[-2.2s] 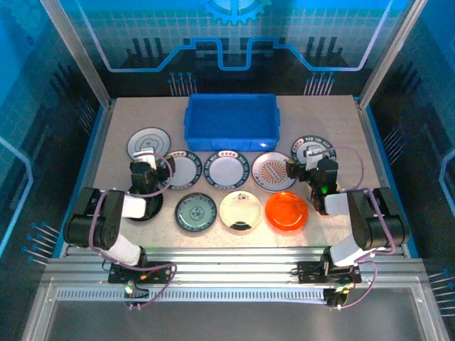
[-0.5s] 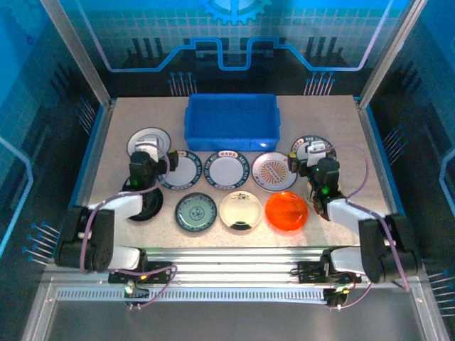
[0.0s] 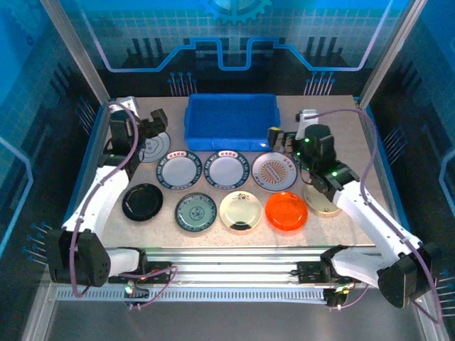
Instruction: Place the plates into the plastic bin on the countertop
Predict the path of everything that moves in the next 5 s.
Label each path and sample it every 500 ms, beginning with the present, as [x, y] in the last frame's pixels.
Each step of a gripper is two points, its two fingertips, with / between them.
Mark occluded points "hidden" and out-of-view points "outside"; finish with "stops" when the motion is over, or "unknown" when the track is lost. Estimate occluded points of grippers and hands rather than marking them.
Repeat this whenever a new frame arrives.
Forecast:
white plate with flower emblem: [149, 145] [149, 145] [149, 145] [149, 145] [149, 145] [148, 138] [147, 130] [161, 124] [197, 122] [232, 120] [241, 120]
robot's left gripper: [134, 121]/[158, 113] [119, 137]/[130, 122] [126, 156]/[130, 146] [131, 161]/[134, 154] [132, 161]/[135, 155] [139, 154]/[140, 151] [138, 150]/[138, 150] [124, 125]/[124, 125] [162, 109]/[162, 109] [212, 122]/[212, 122] [218, 124]/[218, 124]
robot's right gripper: [275, 129]/[302, 129] [247, 162]/[271, 161] [241, 168]/[263, 167] [240, 166]/[262, 166] [240, 165]/[261, 165] [240, 165]/[261, 166] [241, 166]/[262, 166] [236, 156]/[258, 155] [256, 131]/[276, 132] [262, 122]/[278, 126] [266, 124]/[266, 124]

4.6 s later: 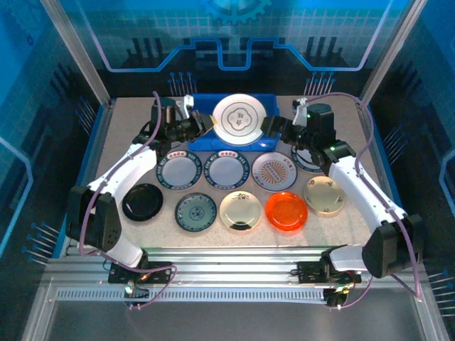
white plate with flower emblem: [240, 119] [241, 121] [230, 108] [219, 112] [214, 118] [213, 121] stops
robot's left gripper: [215, 122]/[215, 122] [218, 125]/[218, 124] [194, 133]/[211, 124] [189, 147]/[207, 138] [189, 150]/[207, 142] [190, 154]/[208, 146] [191, 154]/[209, 145] [197, 156]/[216, 149] [227, 162]/[246, 162] [249, 186]/[267, 192] [260, 192]/[270, 197]
robot's right gripper: [263, 123]/[278, 128] [265, 123]/[265, 123] [251, 109]/[251, 110] [236, 113]/[236, 113] [232, 118]/[232, 118] [231, 121]/[231, 121] [229, 122]/[234, 125] [235, 111]/[243, 116] [274, 134]/[284, 137] [291, 194]/[301, 198] [293, 211]/[302, 215]

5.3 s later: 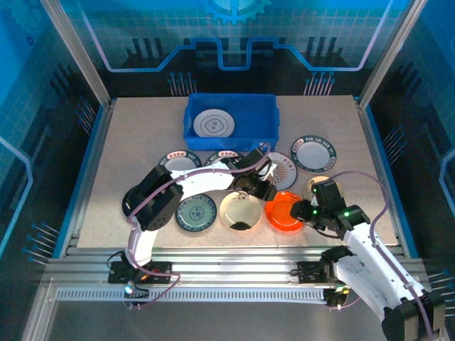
orange plate: [287, 211] [287, 211] [287, 211] [289, 213] [281, 177] [257, 133] [251, 122] [251, 120] [250, 119] [250, 124] [253, 124]
robot's left gripper: [265, 194]/[272, 197] [266, 199]/[273, 202] [268, 202]/[274, 204] [274, 204]/[274, 204] [268, 174]/[268, 174] [233, 132]/[234, 132] [236, 112]/[236, 112] [234, 121]/[234, 121] [234, 122]/[234, 122] [232, 128]/[236, 126] [228, 129]/[242, 122]
robot's right gripper: [293, 212]/[302, 216] [292, 214]/[300, 218] [292, 215]/[300, 220] [293, 211]/[301, 215] [301, 168]/[309, 172] [288, 137]/[296, 142] [280, 136]/[287, 141] [278, 135]/[285, 140] [278, 138]/[286, 143] [280, 140]/[287, 145] [282, 141]/[290, 146]

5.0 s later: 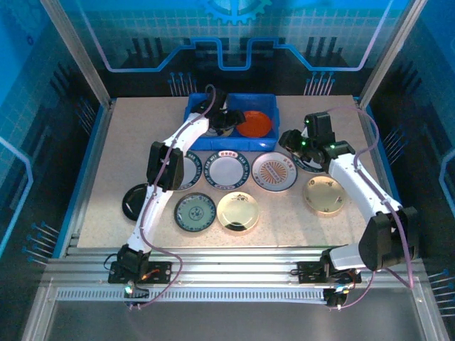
white plate with lettered green rim: [314, 154] [314, 154] [314, 154] [314, 154] [313, 154] [313, 154] [312, 151] [310, 148] [316, 145] [312, 135] [292, 127]
robot's left gripper: [228, 129]/[242, 122] [226, 116]/[246, 107] [246, 113]/[268, 111] [246, 146]/[265, 145] [246, 148]/[263, 145] [247, 148]/[262, 143] [247, 149]/[262, 144] [247, 151]/[262, 146] [246, 152]/[262, 147] [241, 148]/[256, 143] [239, 140]/[254, 134]
robot's right gripper: [282, 141]/[290, 147] [303, 164]/[312, 171] [328, 165]/[336, 175] [335, 158]/[342, 167] [331, 159]/[337, 166] [327, 160]/[333, 166] [326, 162]/[330, 167] [325, 161]/[328, 164] [327, 156]/[327, 157] [344, 140]/[345, 141] [302, 138]/[302, 138]

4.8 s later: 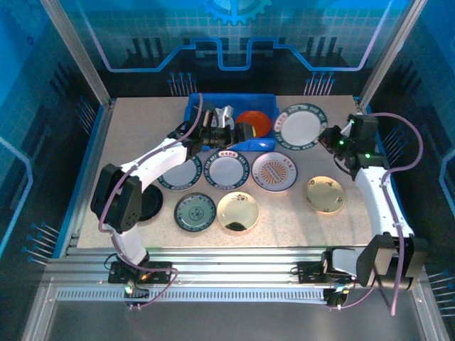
white plate with lettered green rim: [301, 126] [274, 128] [247, 129] [233, 116] [223, 109] [218, 115] [218, 120] [217, 123] stops
robot's left gripper: [240, 141]/[254, 134] [239, 136]/[244, 133] [232, 132]/[232, 131] [209, 136]/[221, 124] [182, 152]/[195, 138] [176, 154]/[190, 141] [176, 156]/[191, 143] [177, 158]/[192, 144] [178, 159]/[192, 145] [191, 157]/[207, 146] [239, 163]/[257, 159]
robot's right gripper: [322, 135]/[322, 135] [278, 139]/[279, 139] [264, 131]/[265, 131] [250, 113]/[251, 114] [238, 107]/[238, 107] [233, 114]/[233, 114] [232, 119]/[233, 120] [227, 116]/[234, 120] [231, 121]/[240, 125] [237, 122]/[247, 125] [291, 120]/[302, 125]

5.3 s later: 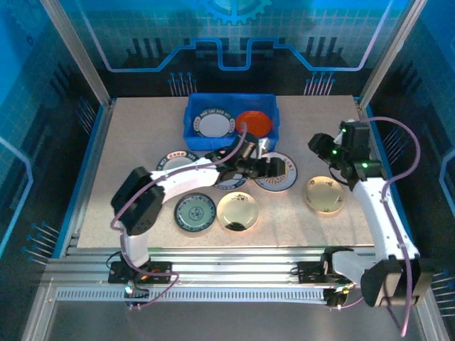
pale yellow floral plate: [323, 195] [323, 195] [323, 195] [323, 195] [327, 195] [329, 195] [315, 183] [269, 166] [257, 158] [255, 156] [253, 155]
robot's left gripper: [270, 173]/[285, 171] [296, 194]/[310, 194] [297, 199]/[308, 198] [301, 198]/[310, 196] [305, 197]/[310, 196] [308, 195]/[309, 195] [298, 177]/[298, 177] [246, 166]/[246, 166] [236, 161]/[236, 161] [235, 159]/[235, 159] [233, 154]/[233, 154]
robot's right gripper: [313, 141]/[323, 149] [335, 146]/[342, 155] [333, 150]/[338, 159] [334, 151]/[339, 159] [332, 152]/[336, 160] [331, 151]/[335, 159] [330, 139]/[337, 146] [309, 140]/[318, 146] [278, 160]/[288, 164] [271, 156]/[272, 156] [269, 157]/[269, 157]

